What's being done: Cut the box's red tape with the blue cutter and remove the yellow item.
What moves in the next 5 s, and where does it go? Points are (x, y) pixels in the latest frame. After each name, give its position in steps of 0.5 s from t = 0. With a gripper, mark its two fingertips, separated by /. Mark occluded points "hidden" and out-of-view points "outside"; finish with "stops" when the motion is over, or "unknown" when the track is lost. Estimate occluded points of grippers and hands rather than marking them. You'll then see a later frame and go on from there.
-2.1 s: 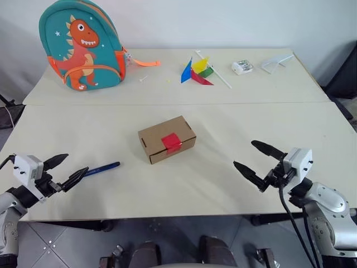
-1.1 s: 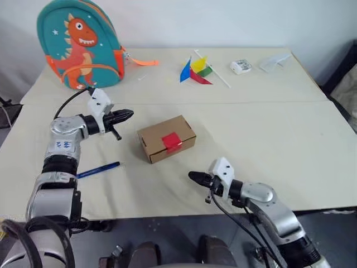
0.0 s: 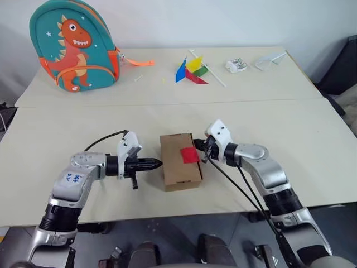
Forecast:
cardboard box with red tape: (181, 162) (186, 162) (187, 161) (187, 158) stops
blue cutter: hidden (96, 171) (96, 171) hidden hidden (96, 172) (95, 172) (95, 173) (95, 173) (95, 173) (112, 180)
left gripper: (162, 162)/(162, 164) (161, 178)/(161, 179) (181, 178)/(181, 179) (162, 171)/(164, 175) (138, 165)/(141, 170) (98, 157)/(107, 170) (65, 167)/(75, 185) (74, 164)/(82, 184) (92, 164)/(98, 180) (93, 171)/(95, 177) (111, 178)/(112, 183)
right gripper: (194, 141)/(194, 142) (202, 147)/(202, 149) (197, 144)/(197, 146) (205, 138)/(204, 141) (216, 132)/(214, 136) (224, 129)/(222, 147) (226, 143)/(226, 179) (223, 149)/(224, 192) (220, 150)/(220, 193) (219, 149)/(220, 192) (222, 151)/(223, 192)

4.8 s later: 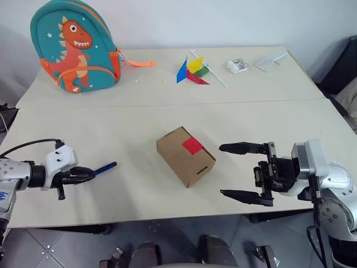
cardboard box with red tape: (187, 156) (187, 156) (192, 156) (196, 156) stops
blue cutter: (95, 172) (137, 191) (175, 202) (184, 200) (186, 200) stops
left gripper: (94, 171)/(95, 176) (137, 188)/(137, 194) (176, 199)/(175, 205) (184, 198)/(184, 203) (185, 197)/(185, 202) stops
right gripper: (219, 148)/(220, 191) (228, 155)/(228, 193) (229, 180)/(222, 212) (223, 198)/(223, 200) (201, 199)/(201, 202) (197, 200)/(197, 202) (184, 200)/(184, 202) (189, 199)/(189, 201) (195, 199)/(195, 202) (195, 199)/(195, 201) (185, 196)/(185, 198)

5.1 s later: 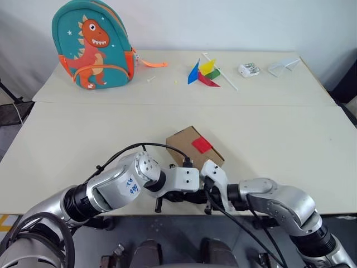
blue cutter: (186, 197) (192, 199) (204, 181) (211, 169) (210, 164) (209, 162) (208, 160) (214, 152) (232, 145) (233, 146) (221, 141)
left gripper: (185, 195)/(185, 200) (184, 197)/(184, 202) (198, 177)/(196, 182) (208, 164)/(205, 170) (209, 160)/(205, 166) (209, 159)/(205, 165) (206, 156)/(202, 167) (182, 137)/(179, 161) (173, 131)/(175, 143) (193, 142)/(193, 144) (190, 141)/(190, 143)
right gripper: (183, 195)/(183, 198) (204, 197)/(204, 200) (216, 169)/(211, 175) (213, 155)/(206, 161) (206, 165)/(204, 169) (205, 164)/(204, 167) (205, 163)/(204, 166) (218, 156)/(216, 159) (240, 150)/(238, 154) (243, 152)/(240, 156) (229, 146)/(226, 150)

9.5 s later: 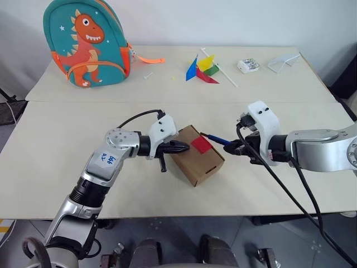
blue cutter: (221, 141) (220, 141) (218, 140) (218, 141) (220, 144) (224, 144) (221, 145) (218, 145) (223, 151) (239, 152) (269, 142)
right gripper: (225, 145)/(223, 149) (224, 144)/(222, 148) (223, 144)/(220, 148) (223, 146)/(221, 150) (225, 148)/(223, 152) (229, 149)/(226, 153) (226, 150)/(223, 154) (224, 151)/(222, 154) (229, 157)/(227, 160) (245, 158)/(243, 161) (274, 149)/(271, 152)

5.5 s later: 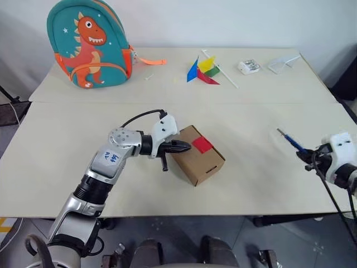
cardboard box with red tape: (194, 156) (194, 156) (191, 155) (191, 155) (188, 159) (188, 163) (192, 165) stops
blue cutter: (294, 143) (289, 161) (280, 170) hidden (281, 170) stops
left gripper: (191, 146)/(191, 147) (189, 145)/(189, 147) (164, 133)/(164, 135) (164, 161)/(164, 163) (167, 160)/(167, 162) (170, 164)/(170, 165) (172, 169)/(172, 170) (172, 170)/(172, 171) (162, 146)/(162, 148) (189, 150)/(189, 152) (189, 156)/(189, 158)
right gripper: (299, 150)/(296, 153) (305, 161)/(286, 172) (298, 138)/(280, 152) (237, 146)/(234, 150) (210, 164)/(210, 166) (208, 173)/(208, 175) (210, 164)/(210, 166) (207, 158)/(207, 160) (233, 148)/(223, 156) (226, 150)/(215, 155) (205, 156)/(203, 157)

